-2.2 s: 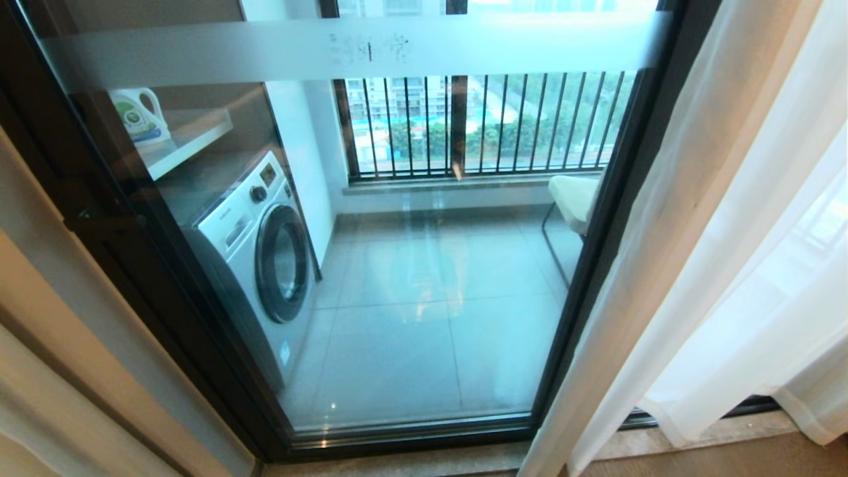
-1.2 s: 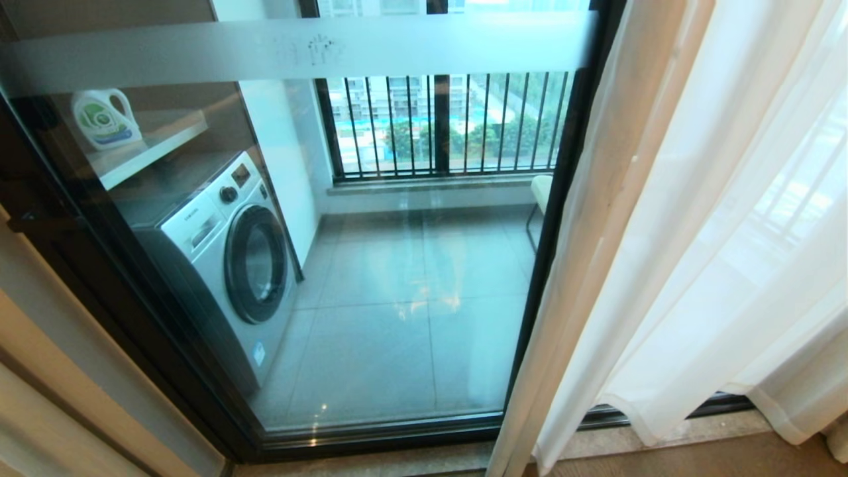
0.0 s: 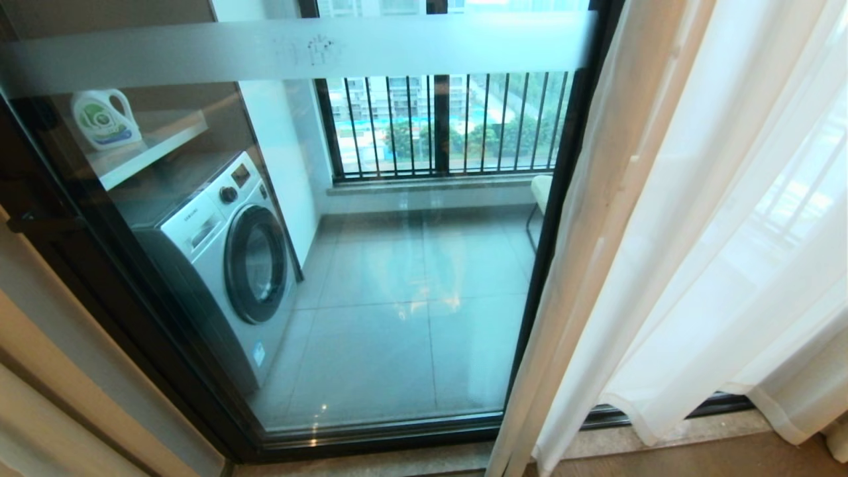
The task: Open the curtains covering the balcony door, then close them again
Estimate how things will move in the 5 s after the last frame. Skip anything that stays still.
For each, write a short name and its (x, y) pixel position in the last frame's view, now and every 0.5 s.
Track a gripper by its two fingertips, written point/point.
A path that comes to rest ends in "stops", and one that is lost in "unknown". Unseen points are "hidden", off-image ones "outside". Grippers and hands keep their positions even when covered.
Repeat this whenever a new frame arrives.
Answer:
robot's right gripper: outside outside (793, 206)/(794, 205) (641, 158)/(653, 146) (614, 180)/(646, 148) (643, 276)/(674, 230) (616, 212)/(667, 176) (568, 155)/(627, 127) (559, 138)/(622, 115) (564, 120)/(632, 98) (567, 107)/(636, 86)

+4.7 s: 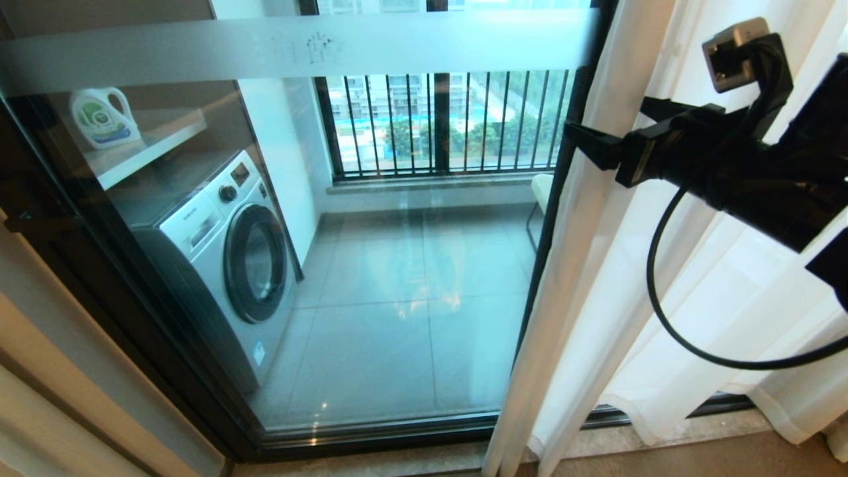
robot's right gripper: (567, 112)/(635, 90) (565, 109)/(634, 88) (582, 110)/(620, 98) (608, 105)/(609, 104) (618, 98)/(620, 97) (642, 88)/(644, 88) (651, 85)/(653, 85) (660, 97)/(662, 97) (653, 107)/(655, 107) (649, 102)/(651, 101) (652, 97)/(654, 97)

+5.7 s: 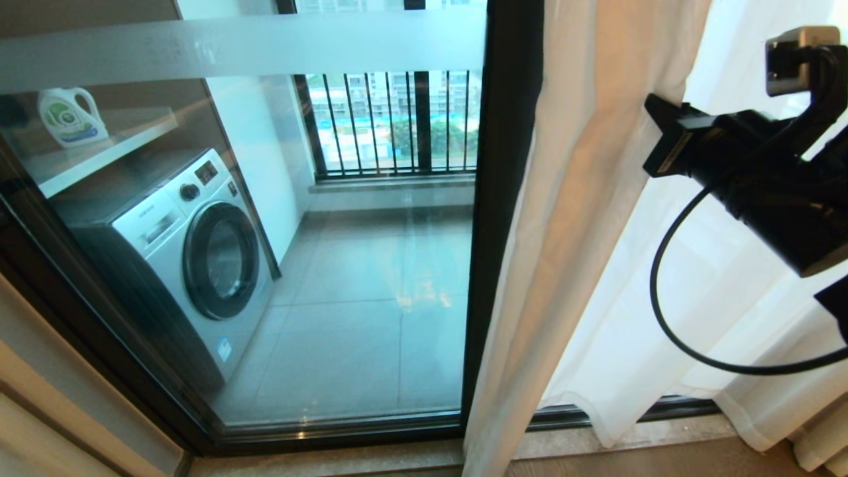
white sheer curtain: (661, 217) (633, 214) (602, 211) (562, 212) (538, 213) (522, 215) (505, 215) (489, 215) (482, 215) (492, 216) (497, 215)
robot's right gripper: (656, 89)/(658, 89) (660, 84)/(662, 84) (664, 82)/(666, 82) (668, 81)/(670, 81) (670, 81)/(672, 81) (673, 78)/(675, 78) (672, 58)/(674, 58) (665, 60)/(667, 60) (665, 60)/(667, 60) (662, 63)/(665, 63) (658, 66)/(660, 66)

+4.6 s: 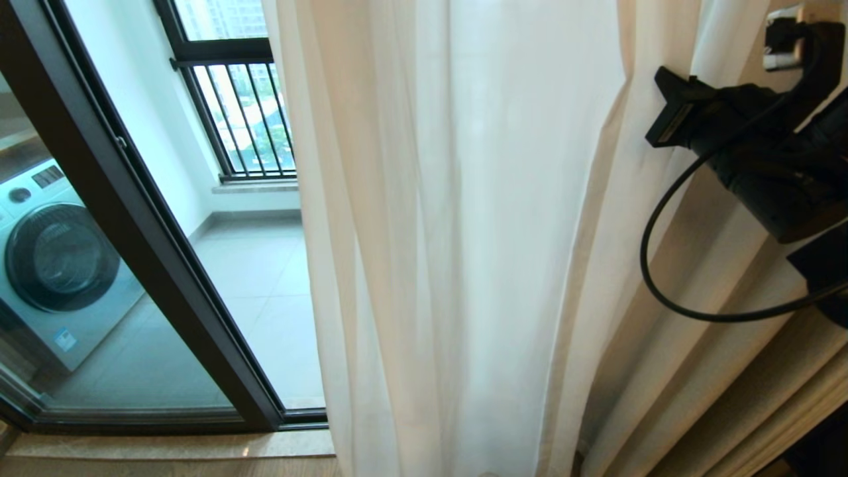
white sheer curtain: (494, 216) (498, 215) (501, 214) (513, 211) (542, 210) (575, 212) (606, 215) (632, 225) (654, 229) (669, 234) (682, 239)
robot's right gripper: (662, 63)/(665, 63) (657, 67)/(659, 67) (690, 45)/(692, 45) (757, 30)/(759, 30) (835, 33)/(838, 33) outside outside outside outside outside outside

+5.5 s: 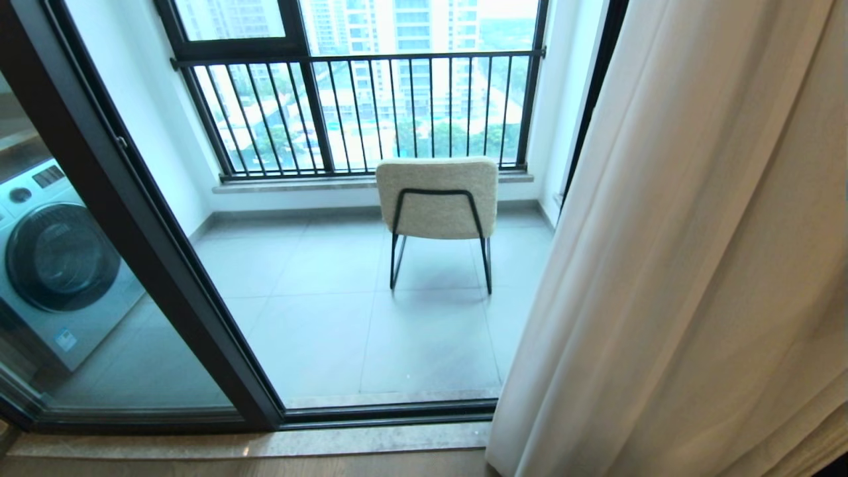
white sheer curtain: (696, 244) (694, 244) (682, 237) (669, 228) (658, 222) (652, 222) (664, 223) (666, 226) (668, 229) (661, 217) (662, 219)
robot's right gripper: outside outside outside outside (833, 67)/(835, 66) (830, 69)/(833, 69) (837, 81)/(839, 81) (809, 89)/outside (809, 87)/outside (822, 105)/outside (835, 139)/outside

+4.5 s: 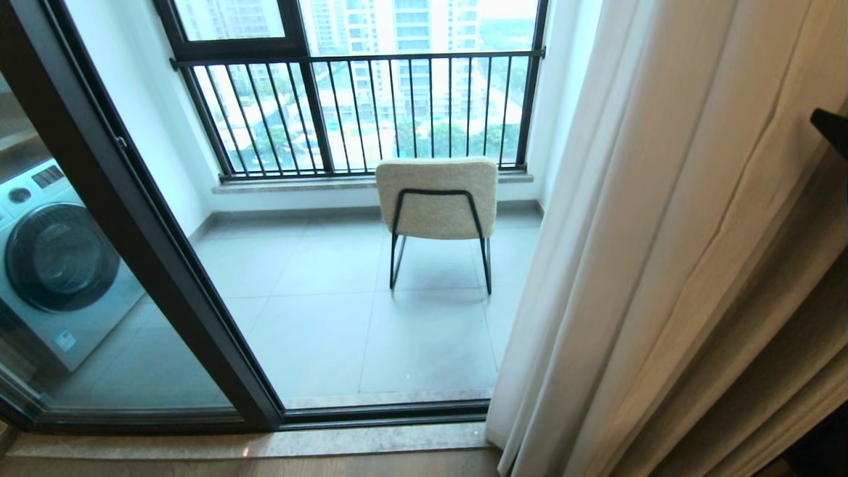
robot's right gripper: (821, 103)/outside (833, 137)/outside outside outside outside outside outside outside outside outside outside

